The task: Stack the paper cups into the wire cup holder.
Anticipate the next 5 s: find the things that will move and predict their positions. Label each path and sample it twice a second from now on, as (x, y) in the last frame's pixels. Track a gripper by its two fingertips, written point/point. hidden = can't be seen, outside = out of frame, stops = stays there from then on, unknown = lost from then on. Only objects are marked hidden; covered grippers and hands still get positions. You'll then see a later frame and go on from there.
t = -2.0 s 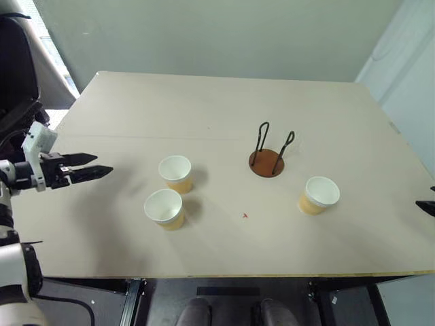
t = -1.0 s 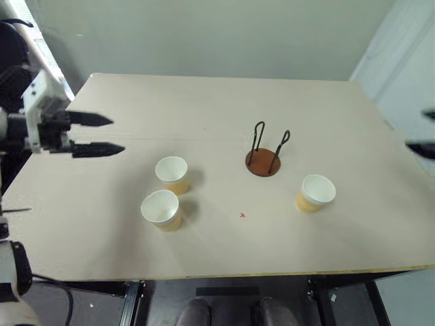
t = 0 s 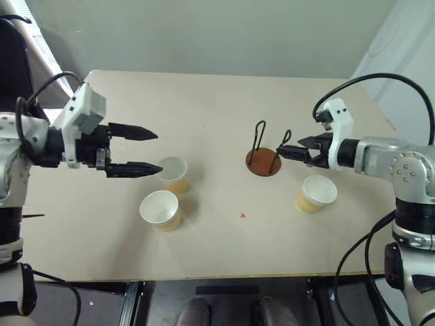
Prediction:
wire cup holder with wooden base: (266, 154) (266, 154) (261, 153) (238, 202) (235, 211) stops
yellow and white paper cup: (317, 194) (317, 194) (317, 194) (317, 194) (317, 194) (317, 194) (317, 194) (317, 194) (317, 195) (289, 161) (252, 165)
left gripper: (158, 137)/(163, 168) (169, 164)/(170, 198) (167, 160)/(169, 195) (168, 157)/(169, 192) (170, 161)/(168, 197) (172, 176)/(165, 215) (175, 174)/(168, 213) (177, 176)/(169, 214) (167, 180)/(165, 218) (163, 173)/(163, 211) (162, 170)/(164, 207)
right gripper: (297, 141)/(276, 150) (287, 143)/(266, 148) (274, 143)/(268, 145) (253, 190)/(250, 194) (252, 202)/(249, 206) (259, 193)/(254, 202) (298, 149)/(285, 177) (323, 184)/(313, 211) (310, 196)/(302, 218) (295, 163)/(286, 180) (257, 167)/(252, 178)

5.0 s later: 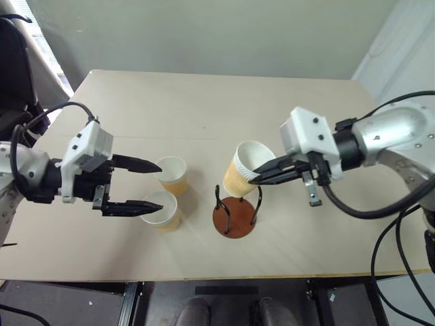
yellow and white paper cup: (248, 168) (244, 180) (237, 202) stops
yellow and white paper cup: (162, 210) (162, 210) (162, 210) (161, 210) (156, 212) (184, 188) (212, 164) (226, 160) (229, 169) (231, 178) (232, 182)
yellow and white paper cup: (173, 175) (173, 175) (173, 175) (173, 175) (173, 175) (173, 175) (173, 175) (174, 174) (177, 174) (180, 173) (182, 173)
left gripper: (162, 170)/(164, 207) (161, 173)/(163, 209) (149, 174)/(152, 209) (143, 181)/(147, 210) (153, 191)/(157, 219) (182, 164)/(182, 185) (210, 137)/(207, 152) (230, 135)/(225, 145) (237, 148)/(232, 156) (244, 160)/(239, 167) (248, 167)/(244, 172)
right gripper: (253, 170)/(248, 182) (246, 183)/(244, 195) (253, 173)/(258, 216) (332, 169)/(337, 212) (321, 174)/(324, 217) (324, 171)/(325, 215) (326, 168)/(327, 214) (327, 170)/(326, 215) (325, 173)/(324, 218) (324, 175)/(321, 221) (323, 177)/(319, 222)

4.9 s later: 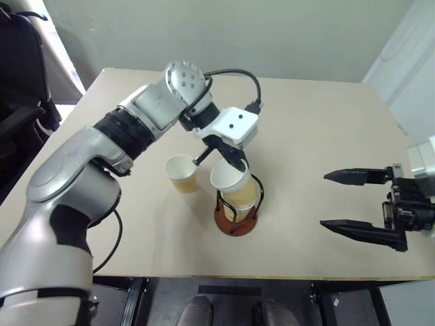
yellow and white paper cup: (233, 182) (230, 183) (234, 195) (233, 196) (239, 196) (239, 196) (239, 196) (239, 196) (239, 196) (239, 196) (234, 196)
yellow and white paper cup: (182, 173) (182, 173) (182, 173) (183, 173) (187, 172) (190, 171) (208, 169) (225, 166) (231, 174) (239, 190) (235, 193)
left gripper: (249, 166)/(245, 171) (245, 168)/(241, 173) (245, 159)/(234, 175) (214, 122)/(206, 151) (191, 139)/(188, 160) (198, 151)/(197, 159) (219, 147)/(217, 155) (239, 143)/(237, 151) (246, 152)/(244, 160) (248, 158)/(236, 173) (201, 133)/(196, 159)
right gripper: (323, 177)/(319, 222) (323, 176)/(318, 221) (323, 175)/(318, 220) (323, 173)/(320, 219) (321, 172)/(318, 217) (323, 174)/(320, 219) (325, 174)/(320, 218) (327, 173)/(321, 216) (329, 176)/(323, 220) (328, 177)/(322, 222) (349, 181)/(342, 218)

